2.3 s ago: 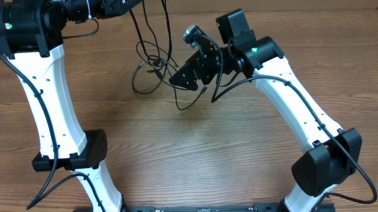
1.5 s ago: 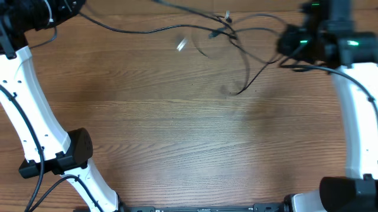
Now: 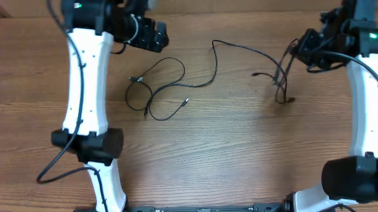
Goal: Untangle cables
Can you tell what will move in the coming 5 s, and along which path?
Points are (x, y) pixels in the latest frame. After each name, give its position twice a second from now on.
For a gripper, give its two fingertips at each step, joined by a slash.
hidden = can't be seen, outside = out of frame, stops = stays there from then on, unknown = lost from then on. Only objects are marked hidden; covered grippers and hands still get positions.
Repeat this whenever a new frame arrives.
short thin black cable: (156, 90) (156, 90) (156, 88) hidden (68, 60) (56, 70) (37, 86) (30, 93) stops
black cable with black USB plug: (282, 78) (240, 95) (240, 95) (240, 95) (240, 95) (240, 95) (240, 95) (240, 95) (240, 95) (238, 94) (236, 93)
long black cable with silver plug: (217, 68) (227, 75) (227, 71) (227, 58) (223, 58) (221, 58) stops
robot's left gripper: (141, 37)/(167, 42) (158, 53)/(172, 67) (154, 51)/(154, 51) outside outside outside outside/(22, 30) (112, 14)/(141, 12) (225, 74)/(246, 77) (211, 75)/(229, 81) (208, 76)/(218, 83)
robot's right gripper: (290, 53)/(291, 53) (275, 55)/(286, 61) (267, 45)/(285, 56) (244, 42)/(263, 50) (244, 48)/(263, 56) (240, 52)/(259, 60) (236, 55)/(258, 62) (273, 43)/(295, 60) (304, 49)/(323, 71) (303, 52)/(324, 72) (302, 54)/(323, 74)

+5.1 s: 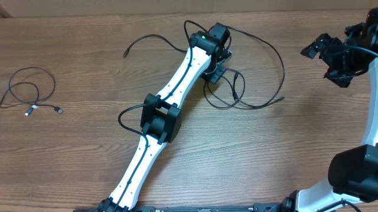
black cable with black USB plug: (235, 92) (211, 72) (155, 54) (50, 62) (27, 92) (32, 95) (37, 91) stops
long black cable with silver plug: (219, 57) (210, 53) (192, 51) (189, 50) (189, 50) (189, 50) (189, 50) (189, 50) (183, 50) (121, 32) (77, 79)
robot's left gripper: (211, 79)/(211, 80) (193, 45)/(193, 45) outside outside outside outside/(12, 27) (147, 21)/(175, 28) (202, 64)/(216, 76) (205, 66)/(205, 66) (109, 9)/(109, 9) outside
robot's right gripper: (302, 54)/(323, 74) (302, 53)/(322, 73) (270, 54)/(292, 68) (260, 53)/(284, 64) (260, 52)/(284, 64) (263, 49)/(287, 61) (297, 50)/(320, 68) (301, 56)/(323, 74) (300, 59)/(322, 77) stops

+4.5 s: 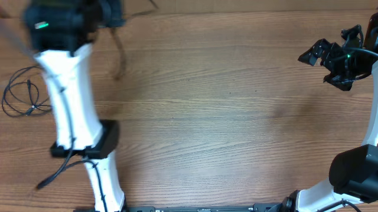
long black cable with silver plug: (121, 32) (77, 79) (50, 107) stops
robot's left gripper: (109, 9)/(109, 9) outside outside/(2, 33) outside outside outside outside outside outside/(0, 36) (49, 46)/(94, 42) (92, 102)/(127, 102)
robot's right gripper: (300, 60)/(322, 78) (299, 59)/(321, 77) (279, 47)/(309, 56) (294, 53)/(329, 57) (301, 33)/(339, 34) (282, 97)/(315, 95) (268, 118)/(298, 116) stops

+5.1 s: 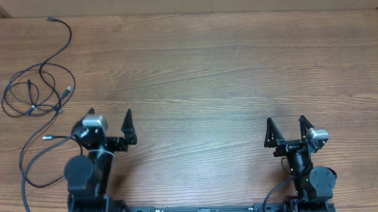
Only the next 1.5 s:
robot's left gripper: (95, 110)/(129, 110) (98, 126)/(130, 124) stops

